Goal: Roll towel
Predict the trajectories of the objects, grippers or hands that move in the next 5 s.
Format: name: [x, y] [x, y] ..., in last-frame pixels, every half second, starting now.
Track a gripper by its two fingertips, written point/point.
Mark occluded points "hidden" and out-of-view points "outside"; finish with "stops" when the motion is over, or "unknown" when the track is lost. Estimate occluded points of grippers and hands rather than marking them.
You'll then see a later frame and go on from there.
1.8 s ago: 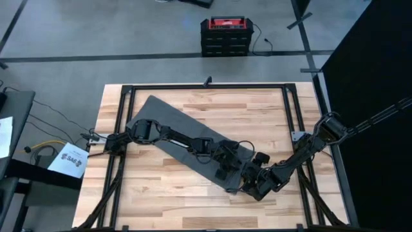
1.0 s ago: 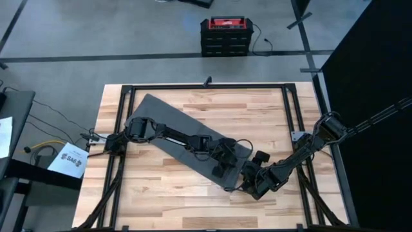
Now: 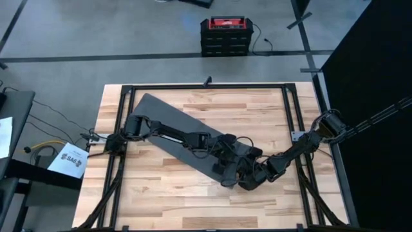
dark gray towel: [186, 137] [185, 137] [185, 136] [184, 136] [183, 135] [180, 134] [178, 132] stops
left gripper: [232, 166]/[236, 159] [231, 167]/[235, 159] [230, 167]/[234, 159] [229, 167]/[233, 159] [227, 166]/[232, 158] [219, 164]/[223, 156] [217, 166]/[220, 158] [216, 165]/[218, 157] [216, 165]/[216, 157] [216, 165]/[214, 158] [215, 166]/[212, 160]
right gripper: [232, 175]/[236, 166] [231, 174]/[235, 166] [230, 174]/[235, 165] [229, 173]/[234, 164] [229, 171]/[233, 162] [227, 166]/[230, 157] [224, 161]/[226, 152] [222, 158]/[224, 150] stops

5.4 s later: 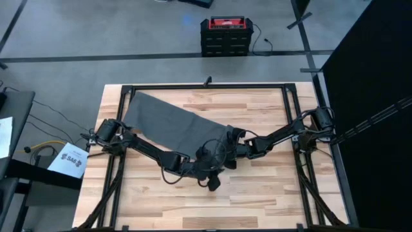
left gripper: [214, 165]/[210, 160] [213, 164]/[209, 159] [212, 163]/[207, 158] [211, 162]/[206, 158] [211, 162]/[206, 158] [211, 162]/[206, 158] [211, 162]/[206, 158] [206, 166]/[201, 161] [205, 169]/[199, 163] [209, 172]/[202, 164] [213, 175]/[205, 166]
right gripper: [221, 157]/[223, 149] [222, 156]/[225, 148] [223, 155]/[226, 147] [225, 151]/[228, 144] [227, 140]/[230, 133] [228, 137]/[230, 130] [225, 134]/[227, 128] [225, 159]/[226, 149] [223, 175]/[223, 162] [219, 175]/[219, 163] [215, 176]/[216, 164]

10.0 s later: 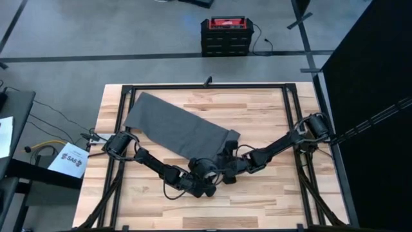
left gripper: [214, 174]/[208, 167] [214, 172]/[209, 165] [215, 171]/[209, 164] [215, 170]/[209, 163] [213, 170]/[206, 163] [211, 169]/[204, 162] [212, 167]/[205, 160] [210, 165]/[204, 159] [210, 164]/[205, 158] stops
right gripper: [216, 168]/[217, 159] [216, 169]/[216, 160] [215, 170]/[215, 161] [215, 170]/[215, 161] [216, 170]/[214, 161] [216, 170]/[213, 161] [217, 165]/[216, 156] [218, 155]/[219, 147] [217, 148]/[218, 140] [219, 140]/[220, 133] [223, 135]/[225, 128]

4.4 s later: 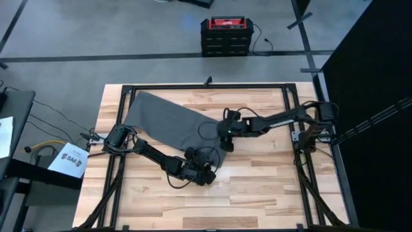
left gripper: [210, 164]/[205, 158] [211, 162]/[205, 156] [212, 156]/[207, 149] [215, 135]/[213, 129] [217, 133]/[214, 127] [217, 133]/[214, 127] [217, 133]/[214, 127] [217, 133]/[214, 127] [216, 133]/[213, 128] [215, 129]/[212, 122] [211, 156]/[208, 149]
right gripper: [218, 141]/[220, 133] [222, 136]/[224, 129] [225, 132]/[227, 126] [224, 132]/[226, 126] [226, 131]/[228, 126] [227, 131]/[230, 125] [228, 132]/[230, 126] [229, 132]/[231, 126] [229, 133]/[231, 128] [225, 155]/[225, 148] [225, 166]/[224, 157]

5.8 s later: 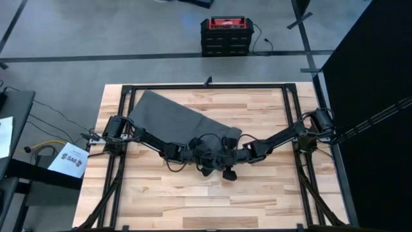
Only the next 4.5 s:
left gripper: [214, 158]/[210, 151] [214, 158]/[210, 151] [213, 157]/[209, 151] [209, 156]/[205, 150] [201, 158]/[196, 153] stops
right gripper: [217, 164]/[216, 156] [214, 165]/[213, 157] [215, 164]/[213, 156] [214, 165]/[209, 158] [214, 164]/[209, 158] [217, 161]/[212, 155] [218, 156]/[214, 150] [219, 150]/[215, 145] [222, 153]/[218, 148] [220, 159]/[216, 154]

